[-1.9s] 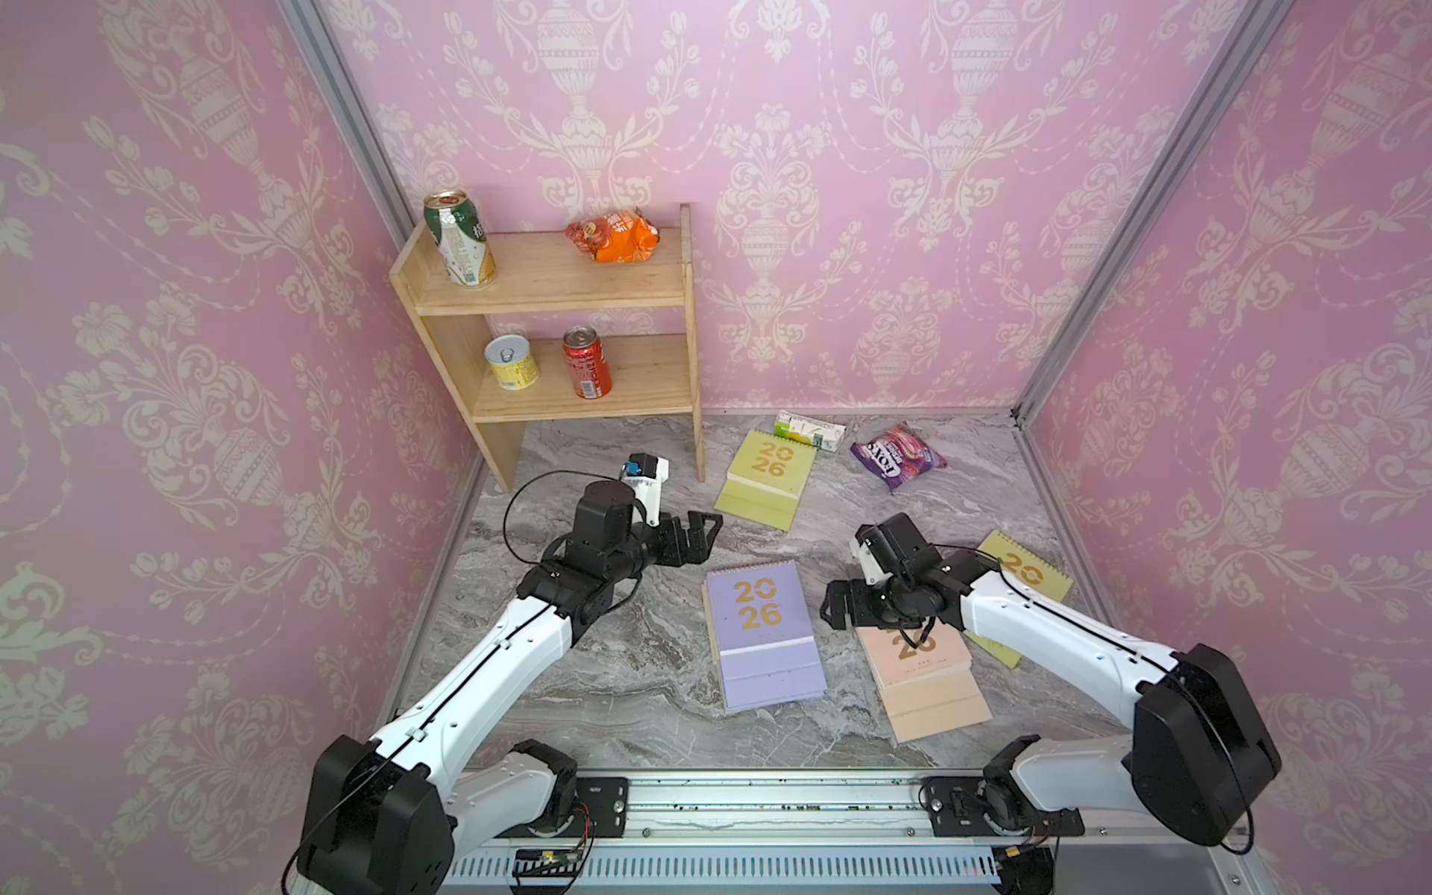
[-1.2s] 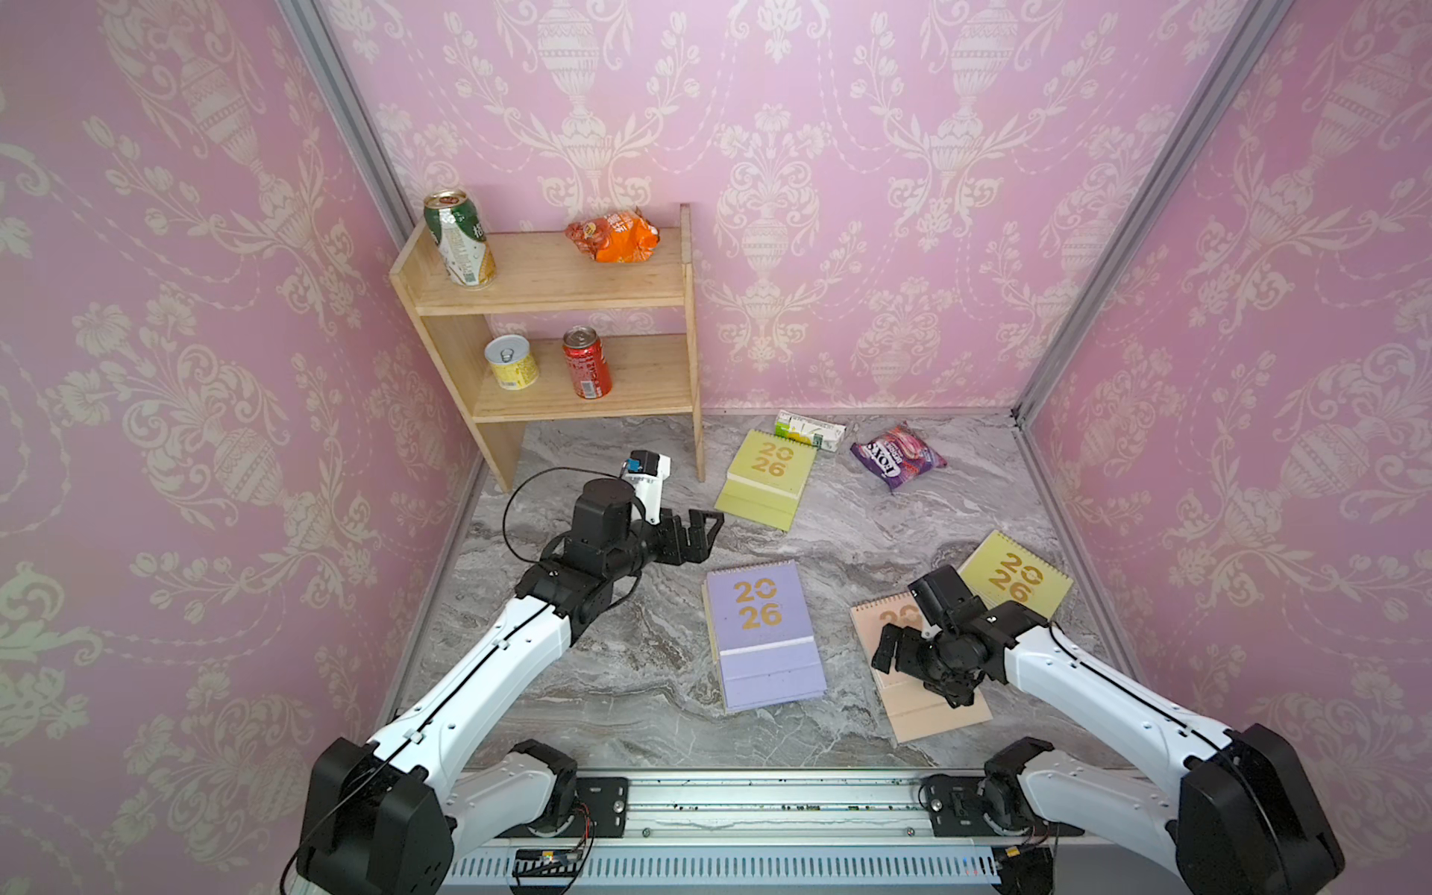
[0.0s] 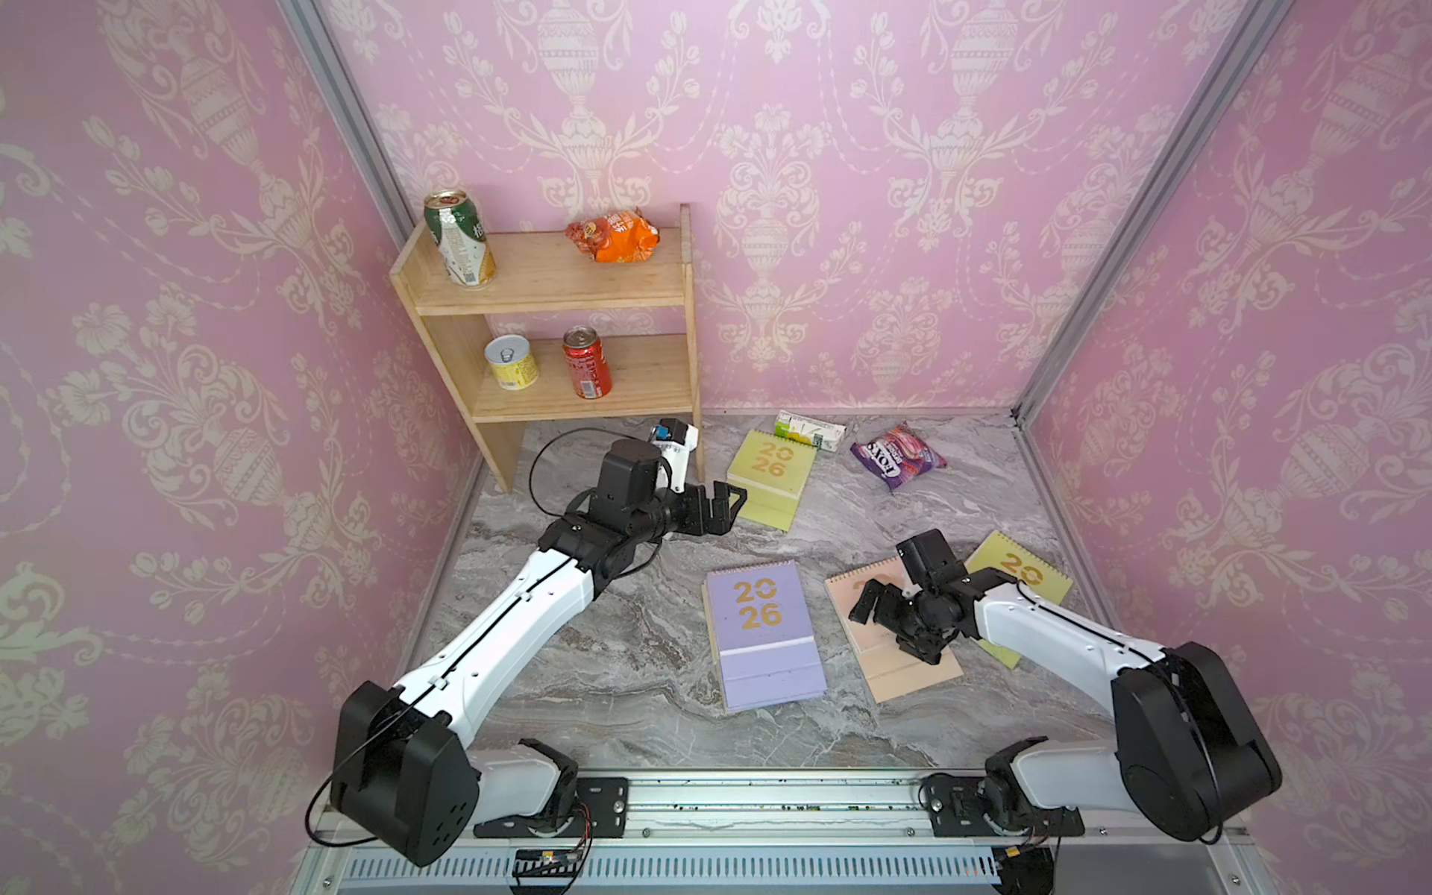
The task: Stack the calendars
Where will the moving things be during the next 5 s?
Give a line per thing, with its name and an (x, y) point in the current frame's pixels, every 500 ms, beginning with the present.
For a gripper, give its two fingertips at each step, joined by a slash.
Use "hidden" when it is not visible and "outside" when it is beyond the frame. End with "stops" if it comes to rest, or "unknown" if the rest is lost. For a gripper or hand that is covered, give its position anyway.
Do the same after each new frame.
peach 2026 calendar: (895, 629) (870, 573) (866, 559) (867, 559) (868, 557) (868, 557) (868, 557) (868, 557) (870, 555) (870, 551) (869, 543)
robot's left gripper: (695, 490)/(744, 495) (751, 489)/(800, 498) (792, 485)/(842, 487) (804, 512)/(853, 507) (809, 525)/(855, 517) (811, 536)/(855, 527) (814, 538)/(856, 529) (817, 539)/(858, 529) (822, 535)/(859, 524) (824, 530)/(858, 520) (837, 512)/(863, 504)
robot's right gripper: (851, 615)/(900, 645) (838, 554)/(877, 587) (849, 538)/(887, 569) (882, 515)/(919, 542) (873, 518)/(906, 538) (871, 523)/(903, 543) (883, 517)/(916, 537) (885, 524)/(916, 545) (875, 527)/(904, 544) stops

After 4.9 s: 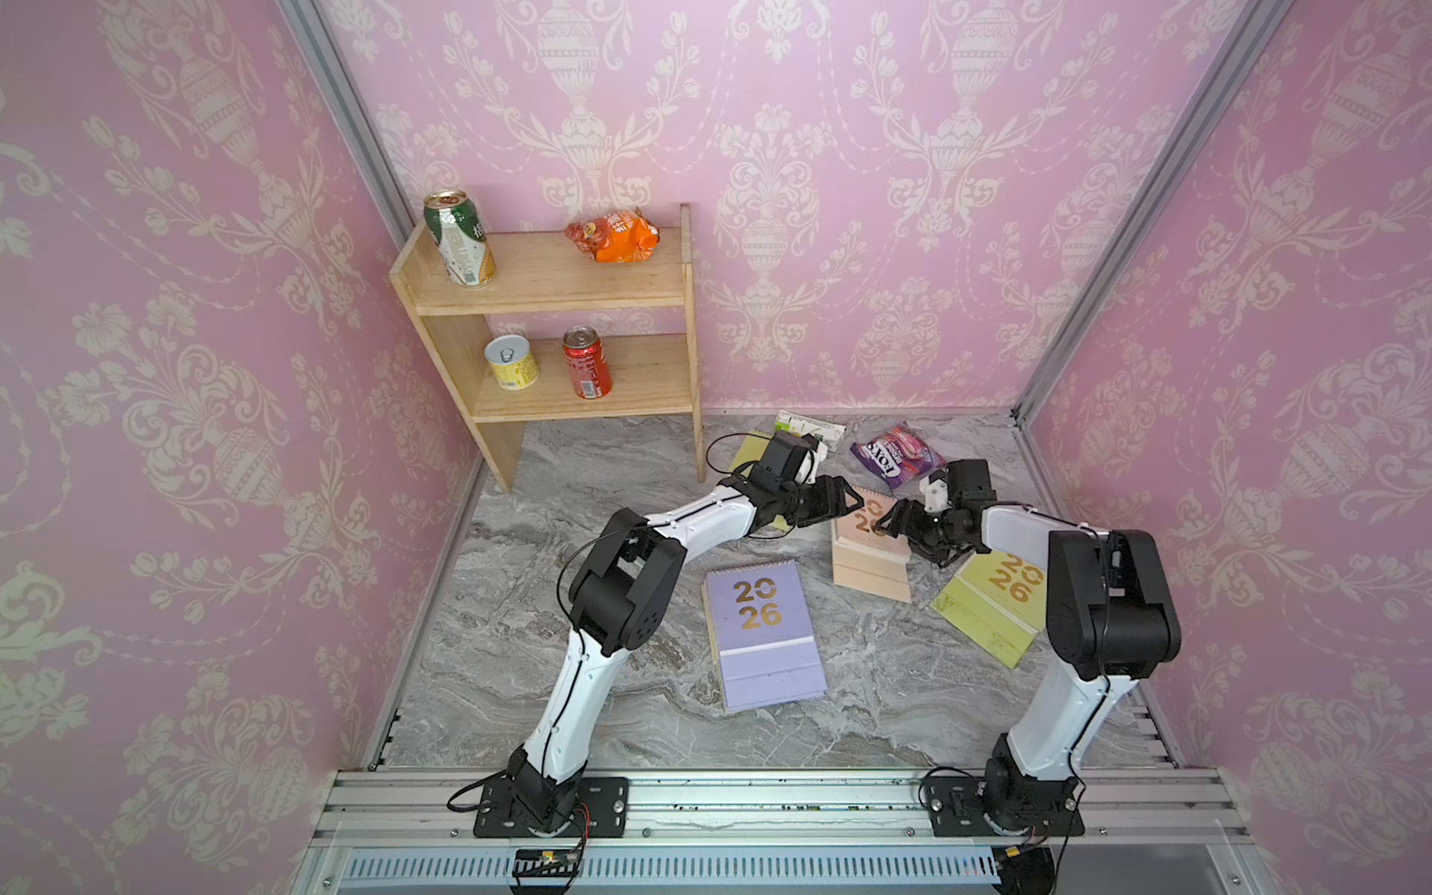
peach 2026 calendar: (870, 544) (865, 538) (862, 539) (860, 541) (858, 538) (855, 533) (853, 530) (856, 525) stops
robot's right gripper: (875, 525)/(901, 543) (869, 525)/(890, 542) (870, 527)/(892, 544) (875, 526)/(895, 544) (877, 521)/(896, 540) (872, 513)/(889, 531) (881, 516)/(888, 525) (890, 514)/(896, 521) stops

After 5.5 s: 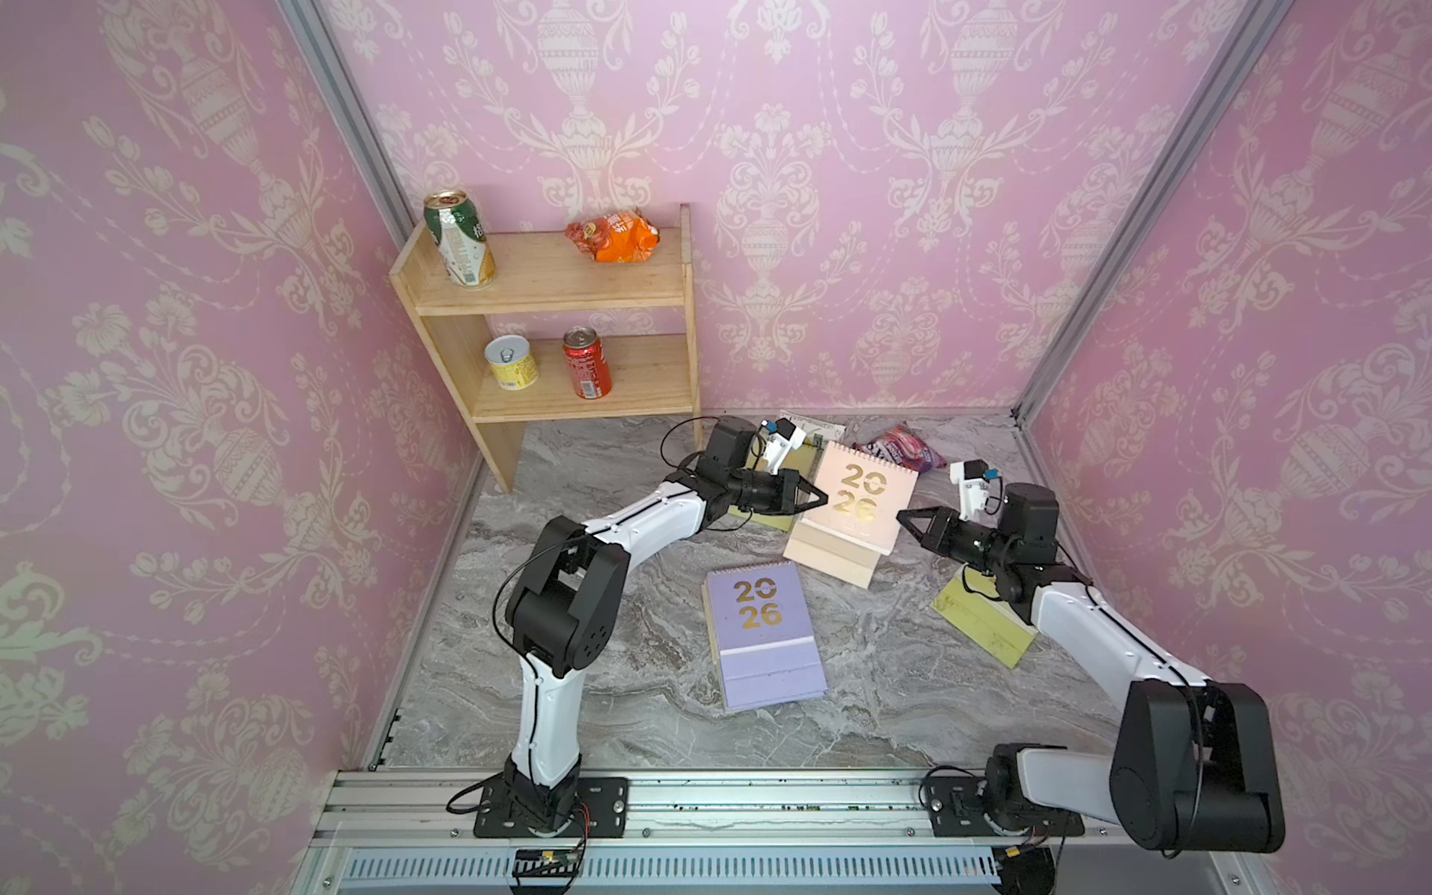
robot's left gripper: (822, 499)/(826, 499) (827, 501)/(829, 501) (832, 508)/(834, 508) (828, 511)/(830, 511) (829, 514)/(831, 515) (830, 519)/(832, 520) (830, 515)/(831, 515) (820, 507)/(822, 507) (816, 504)/(824, 504) (806, 496)/(828, 503) (763, 469)/(791, 487)
robot's right gripper: (897, 514)/(899, 515) (900, 521)/(902, 522) (893, 526)/(909, 533) (909, 521)/(932, 532) (906, 495)/(930, 501) (894, 489)/(911, 490) (871, 497)/(884, 495) (868, 500)/(873, 499) (870, 496)/(873, 496) (896, 486)/(900, 486) (868, 487)/(871, 485)

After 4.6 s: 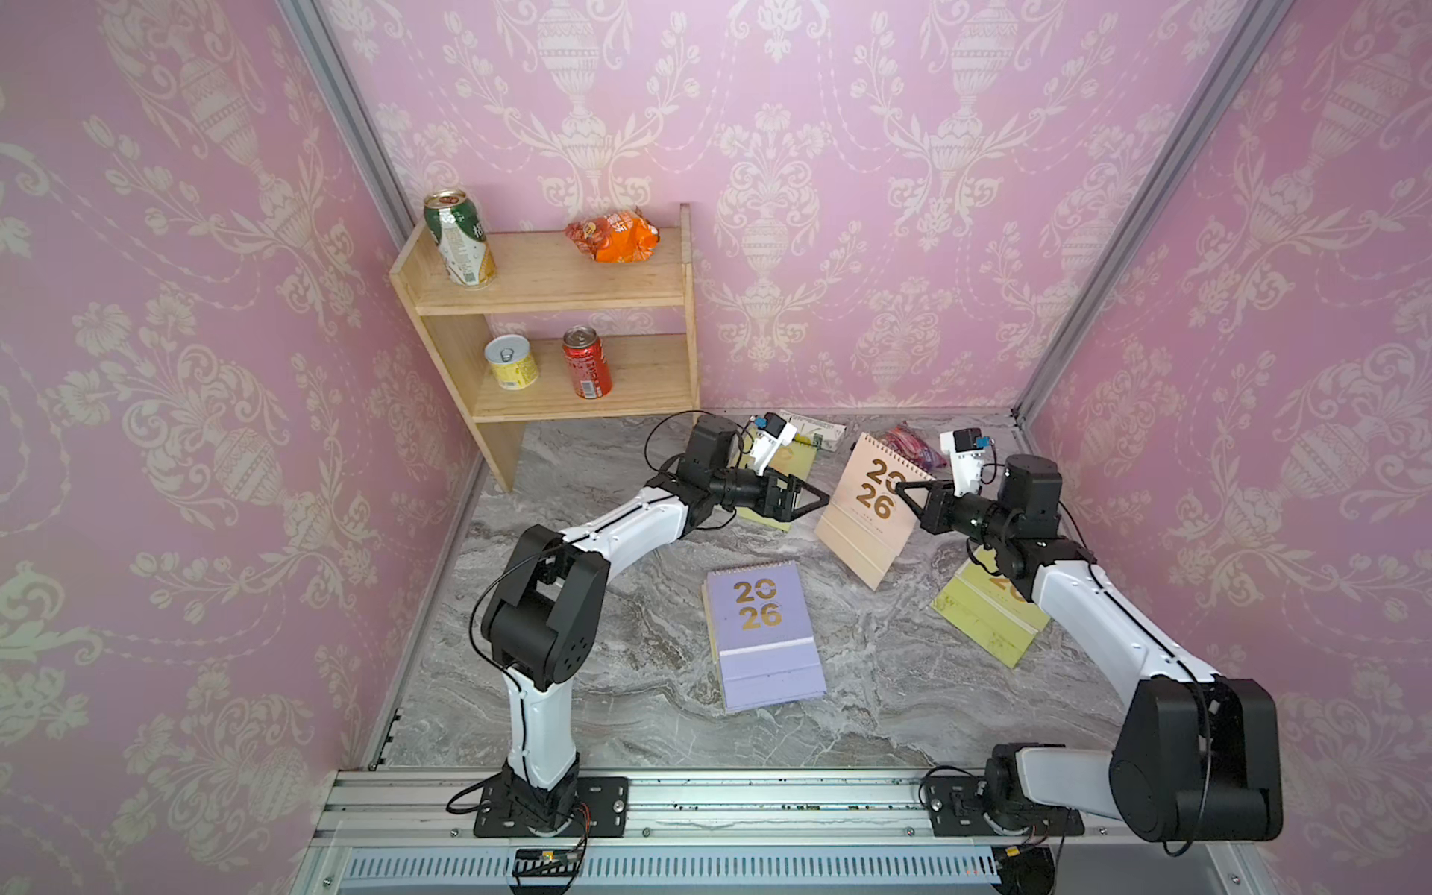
peach 2026 calendar: (875, 510) (840, 507) (815, 522) (798, 532) (782, 550) (766, 570) (754, 580) (759, 604) (763, 629) stops
robot's left gripper: (799, 488)/(825, 499) (758, 478)/(785, 495) (756, 496)/(776, 514) (759, 518)/(770, 529) (761, 525)/(763, 528) (746, 547)/(749, 549) (728, 567)/(731, 567) (735, 584)/(739, 583) (737, 612)/(740, 611) (735, 617)/(739, 616) (726, 624)/(737, 619)
robot's right gripper: (897, 486)/(901, 485) (862, 482)/(865, 480) (841, 492)/(842, 490) (825, 495)/(825, 493) (810, 504)/(810, 502) (799, 500)/(804, 493) (801, 510)/(823, 499) (791, 552)/(825, 544) (785, 569)/(823, 563) (776, 578)/(816, 573) (773, 583)/(813, 578)

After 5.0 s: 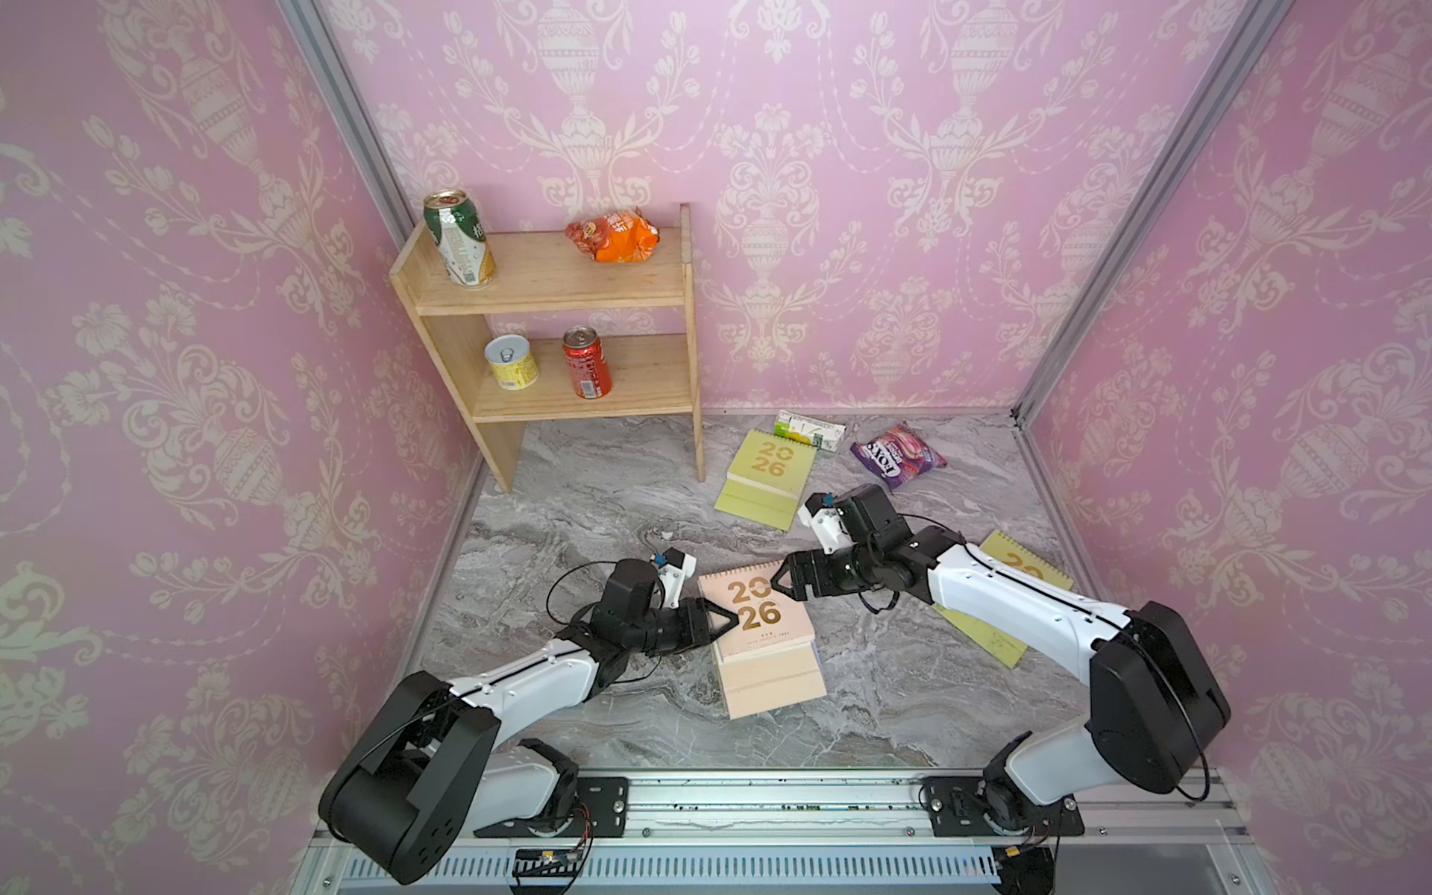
robot's left gripper: (723, 626)/(737, 620) (698, 622)/(739, 612) (686, 612)/(732, 603) (696, 609)/(743, 601) (707, 597)/(754, 590) (708, 599)/(755, 592) (713, 626)/(764, 626) (709, 657)/(762, 658) stops

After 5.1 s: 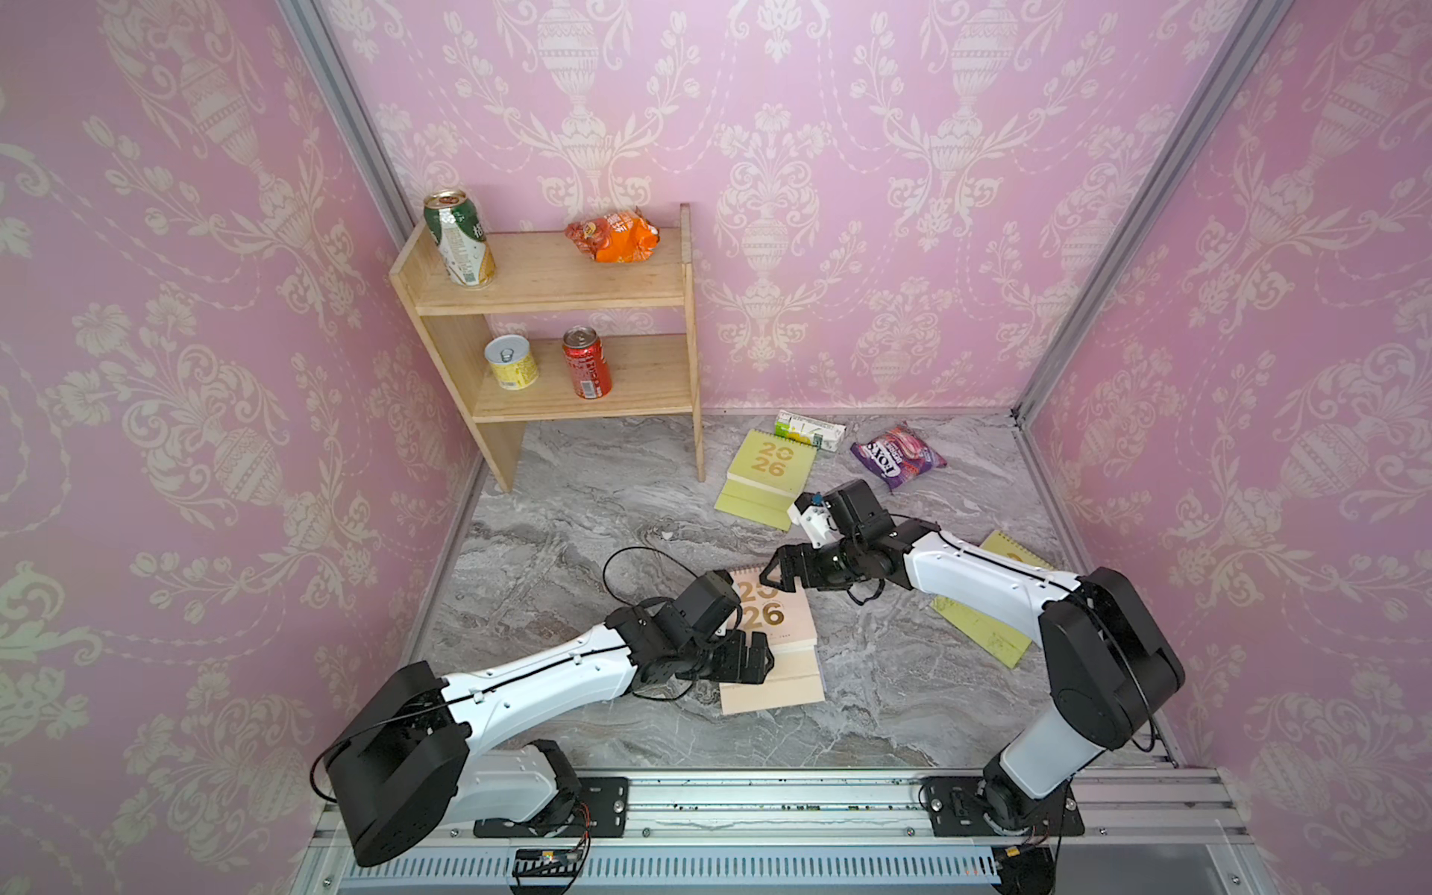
yellow-green 2026 calendar: (767, 479) (767, 479) (767, 479) (767, 479) (767, 479) (767, 479) (767, 479) (767, 479) (770, 485) (770, 495) (772, 510)
robot's left gripper: (717, 661)/(771, 663) (716, 643)/(771, 646) (686, 548)/(740, 550) (695, 497)/(744, 498) (706, 489)/(750, 489) (711, 492)/(755, 492) (711, 491)/(754, 491) (718, 492)/(761, 492) (724, 495)/(766, 496) (726, 514)/(769, 514) (730, 529)/(773, 529)
robot's right gripper: (761, 578)/(798, 578) (763, 573)/(801, 574) (795, 525)/(833, 533) (789, 499)/(826, 509) (784, 504)/(821, 514) (782, 504)/(817, 514) (780, 503)/(814, 513) (773, 497)/(804, 508) (770, 497)/(800, 508) (774, 505)/(804, 516) (781, 521)/(813, 533)

